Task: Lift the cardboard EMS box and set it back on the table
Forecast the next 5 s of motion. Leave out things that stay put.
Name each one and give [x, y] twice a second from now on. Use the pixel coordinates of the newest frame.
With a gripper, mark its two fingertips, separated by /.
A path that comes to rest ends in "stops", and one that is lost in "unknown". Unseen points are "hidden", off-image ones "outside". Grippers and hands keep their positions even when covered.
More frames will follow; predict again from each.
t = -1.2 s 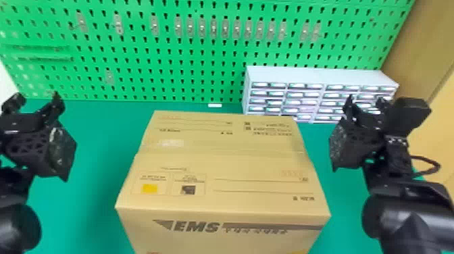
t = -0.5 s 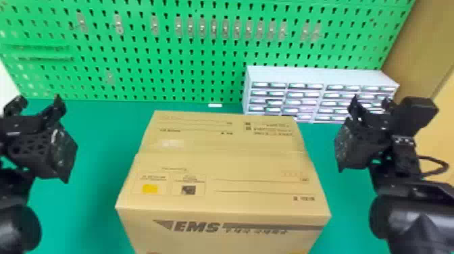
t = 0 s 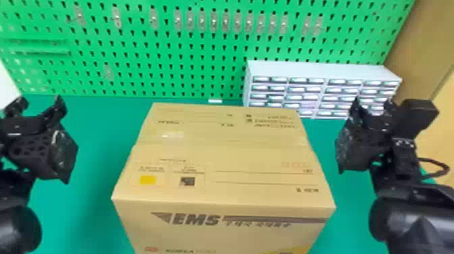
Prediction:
cardboard EMS box: [223, 184] [224, 178] [224, 171] [225, 170] [225, 169] [225, 169] [223, 169] [214, 168] [206, 167] [204, 166] [199, 157]
left gripper: [23, 98]/[60, 97] [23, 98]/[60, 97] [23, 99]/[60, 97] [24, 102]/[60, 100] [26, 106]/[61, 103] [35, 110]/[70, 108] [55, 107]/[87, 107] [73, 105]/[105, 106] [77, 105]/[109, 106] [76, 103]/[108, 104] [69, 94]/[102, 95]
right gripper: [355, 99]/[388, 101] [356, 99]/[388, 101] [356, 99]/[389, 101] [360, 104]/[392, 107] [363, 111]/[394, 115] [356, 121]/[386, 126] [335, 114]/[364, 117] [317, 109]/[345, 111] [306, 110]/[334, 111] [304, 108]/[331, 110] [301, 97]/[330, 99]

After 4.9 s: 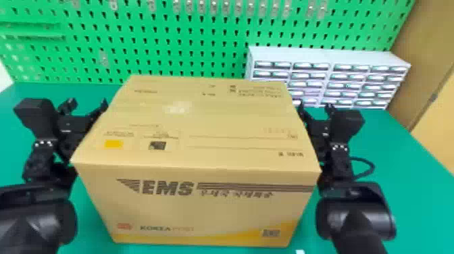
cardboard EMS box: [200, 162] [194, 137] [194, 135] [194, 135] [196, 137] [199, 144] [201, 158] [204, 172] stops
left gripper: [72, 99]/[105, 100] [55, 74]/[92, 74] [52, 70]/[89, 70] [53, 70]/[89, 70] [55, 71]/[91, 71] [60, 79]/[95, 79] [68, 97]/[103, 96] [77, 114]/[111, 114] [48, 113]/[82, 112] [25, 112]/[60, 110] [26, 111]/[61, 109]
right gripper: [301, 102]/[329, 105] [304, 74]/[333, 75] [305, 71]/[336, 71] [306, 71]/[336, 71] [307, 73]/[337, 73] [307, 83]/[336, 84] [304, 101]/[333, 102] [302, 119]/[329, 121] [332, 120]/[361, 123] [357, 120]/[388, 124] [358, 118]/[389, 122]

